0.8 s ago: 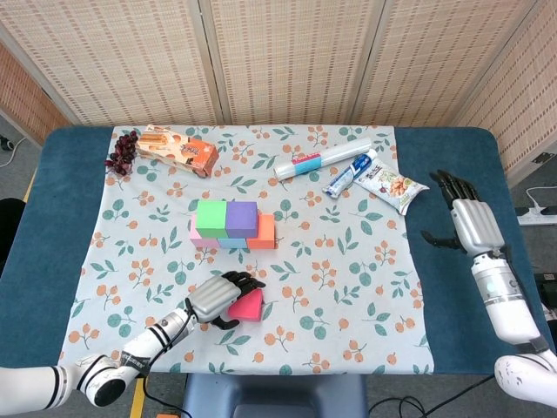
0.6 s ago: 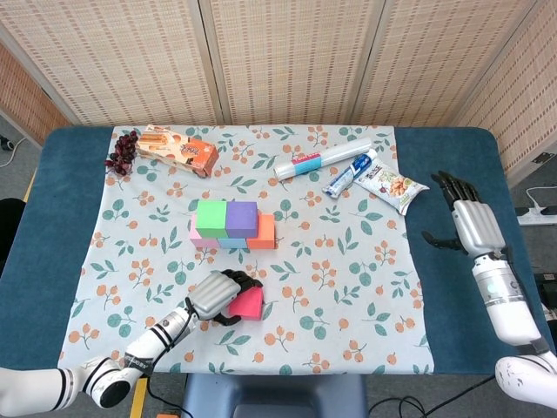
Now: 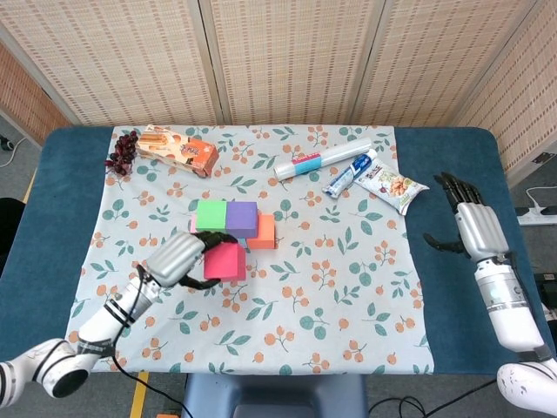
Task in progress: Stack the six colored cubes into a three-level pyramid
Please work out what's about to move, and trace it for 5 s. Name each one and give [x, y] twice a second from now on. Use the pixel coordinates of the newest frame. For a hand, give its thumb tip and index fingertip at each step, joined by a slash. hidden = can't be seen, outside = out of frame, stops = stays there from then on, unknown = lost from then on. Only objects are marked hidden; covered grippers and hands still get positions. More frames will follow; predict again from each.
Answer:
red cube: [225, 262] [209, 208] [216, 201] [219, 204] stops
left hand: [219, 280]/[237, 241] [205, 223]/[218, 183] [214, 214]/[227, 177] [217, 217]/[231, 181] [218, 220]/[234, 185] [218, 222]/[234, 186] [218, 220]/[234, 186] [218, 221]/[235, 186] [218, 221]/[236, 187] [215, 220]/[235, 178] [179, 221]/[194, 173]
right hand: [424, 234]/[434, 176] [424, 233]/[436, 174] [433, 227]/[449, 167] [437, 227]/[454, 167] [438, 228]/[455, 168] [437, 228]/[454, 168] [438, 228]/[456, 167] [438, 227]/[456, 167] [438, 226]/[455, 166] [437, 225]/[455, 165] [410, 229]/[419, 171]

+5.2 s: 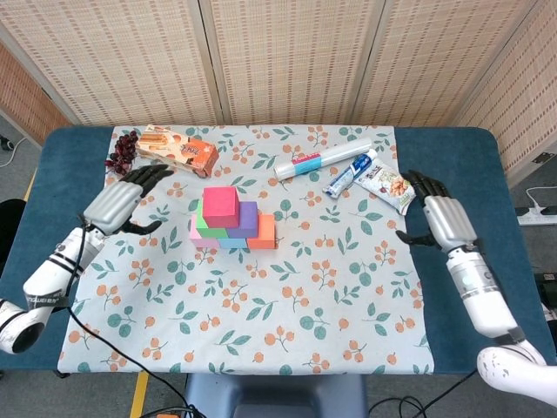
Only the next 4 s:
left hand: [161, 222]/[173, 172] [135, 258]/[146, 218] [170, 264]/[167, 231] [181, 266]/[179, 233] [187, 268]/[186, 235] [191, 270]/[189, 237] [186, 268]/[186, 235] [171, 262]/[169, 226] [98, 265]/[91, 216]
right hand: [396, 231]/[401, 174] [335, 235]/[330, 183] [303, 224]/[297, 174] [287, 227]/[279, 181] [278, 229]/[270, 183] [273, 228]/[265, 183] [278, 227]/[269, 181] [274, 215]/[267, 165] [361, 220]/[361, 162]

